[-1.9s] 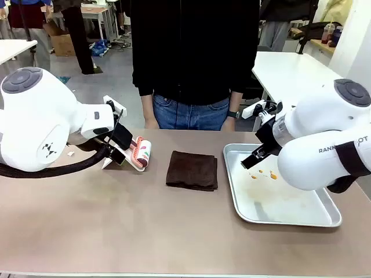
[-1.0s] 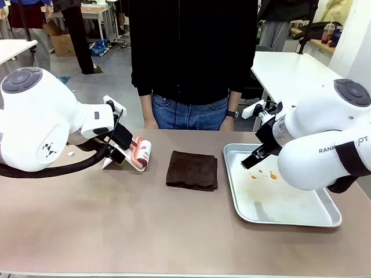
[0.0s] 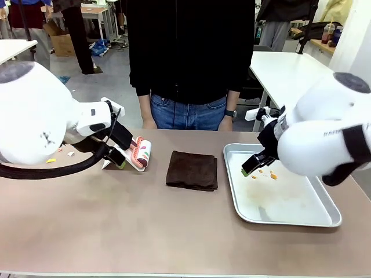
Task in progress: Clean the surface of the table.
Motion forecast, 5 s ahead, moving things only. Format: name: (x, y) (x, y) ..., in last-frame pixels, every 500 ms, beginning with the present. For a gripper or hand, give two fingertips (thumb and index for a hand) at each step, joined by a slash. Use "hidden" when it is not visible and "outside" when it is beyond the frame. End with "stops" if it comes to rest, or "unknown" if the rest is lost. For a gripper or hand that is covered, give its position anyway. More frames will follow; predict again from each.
robot's left gripper: (121, 166)/(101, 155) (85, 149)/(69, 149) (2, 133)/(5, 147) (14, 129)/(16, 150) (13, 128)/(16, 149) (16, 123)/(18, 144) (44, 107)/(40, 125) (102, 110)/(88, 120) (110, 123)/(94, 130) (111, 122)/(93, 131) (120, 121)/(100, 134)
robot's right gripper: (265, 163)/(244, 172) (280, 160)/(263, 148) (342, 145)/(343, 118) outside outside outside (306, 142)/(293, 121) (239, 166)/(216, 154) (229, 169)/(206, 156) (229, 171)/(204, 161) (224, 170)/(199, 161)

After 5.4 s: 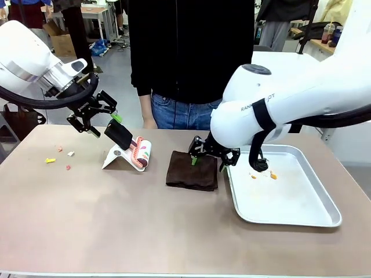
robot's left gripper: (121, 123)/(101, 136) (128, 123)/(109, 137) (130, 124)/(111, 137) (128, 125)/(108, 137) (125, 127)/(105, 139) (121, 128)/(100, 140) (121, 128)/(101, 139) (117, 135)/(113, 137) (119, 135)/(112, 139) (118, 135)/(114, 137) (118, 130)/(114, 133)
robot's right gripper: (219, 170)/(194, 163) (216, 176)/(191, 168) (217, 175)/(193, 168) (218, 172)/(194, 165) (217, 174)/(193, 167) (216, 174)/(192, 167) (215, 174)/(191, 167) (204, 173)/(200, 172) (204, 171)/(197, 169) (201, 170)/(198, 169) (199, 169)/(197, 168)

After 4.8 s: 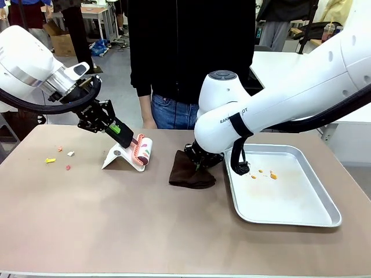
lint roller with black handle: (131, 141) (125, 131) (98, 120) (54, 124) (0, 138) (0, 134) (0, 134) (0, 134) (0, 135) (0, 136) (6, 141)
dark brown cloth: (192, 170) (192, 162) (206, 144) (252, 141) (317, 150) (329, 153) stops
hand on the left: (156, 134)/(151, 142) (156, 134)/(152, 142) (157, 134)/(152, 142) (156, 134)/(152, 142) (156, 134)/(151, 142) (156, 134)/(151, 142) (144, 127)/(133, 134) (128, 118)/(111, 125) (113, 108)/(88, 115) stops
robot's left gripper: (119, 133)/(115, 135) (112, 125)/(109, 128) (80, 115)/(80, 119) (13, 113)/(15, 118) outside outside outside outside outside outside outside
robot's right gripper: (201, 170)/(198, 169) (197, 156)/(195, 155) (193, 120)/(192, 118) (261, 143)/(261, 140) (322, 140)/(323, 137) (338, 144)/(338, 141) stops

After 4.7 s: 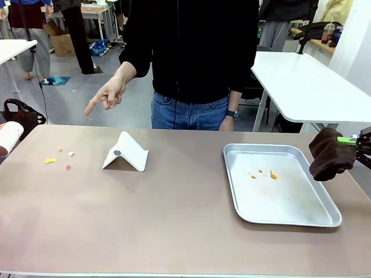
lint roller with black handle: (0, 136) (9, 145) (18, 153) (24, 155) (30, 154) (40, 153) (56, 151) (59, 148) (37, 136) (9, 133) (0, 134)
hand on the left: (112, 107)/(86, 114) (113, 108)/(88, 116) (114, 109)/(90, 118) (114, 110)/(90, 118) (131, 122)/(117, 129) (146, 135)/(141, 142) (139, 141)/(134, 148) (142, 137)/(137, 144) (149, 133)/(144, 140) (155, 133)/(151, 141) (158, 134)/(153, 142)
hand on the right: (219, 134)/(223, 142) (219, 135)/(223, 142) (220, 135)/(224, 143) (216, 135)/(220, 143) (211, 133)/(215, 140) (208, 132)/(212, 140) (211, 136)/(215, 143) (211, 132)/(215, 139) (212, 131)/(216, 138) (218, 133)/(222, 140) (222, 135)/(226, 142)
robot's left gripper: outside outside outside outside (4, 153)/(2, 157) (18, 153)/(16, 157) (38, 152)/(36, 156) (42, 151)/(40, 155) (12, 134)/(12, 139) outside outside

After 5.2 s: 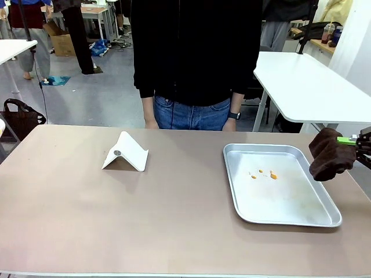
dark brown cloth: (332, 154) (332, 154) (332, 154) (330, 156) (311, 156) (316, 164) (297, 175) (274, 176) (260, 180) (259, 179) (270, 176)
robot's right gripper: (336, 144)/(337, 141) (336, 144)/(337, 141) (336, 144)/(337, 141) (334, 145)/(334, 142) (314, 145)/(312, 143) (316, 153)/(314, 153) (294, 166)/(291, 166) (263, 173)/(261, 171) (245, 179)/(243, 178) (251, 176)/(248, 175) (268, 174)/(266, 173)

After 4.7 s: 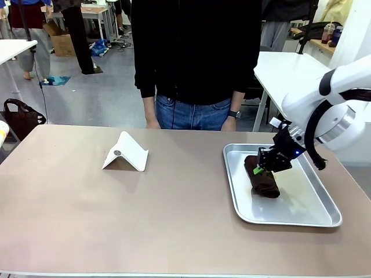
lint roller with black handle: (0, 134) (0, 134) (0, 134) (0, 134) (0, 134) (0, 134) (0, 134) (0, 134) (0, 134) (0, 129) (40, 132)
dark brown cloth: (262, 177) (275, 176) (286, 175) (284, 168) (282, 155) (293, 149) (299, 145) (299, 147) (299, 147) (288, 142) (257, 151)
robot's right gripper: (257, 174)/(255, 173) (275, 174)/(273, 173) (288, 173)/(286, 172) (285, 165)/(283, 163) (283, 146)/(283, 143) (301, 134)/(302, 131) (302, 136)/(303, 133) (302, 136)/(303, 134) (302, 136)/(303, 134) (296, 134)/(296, 131) (239, 128)/(239, 126)

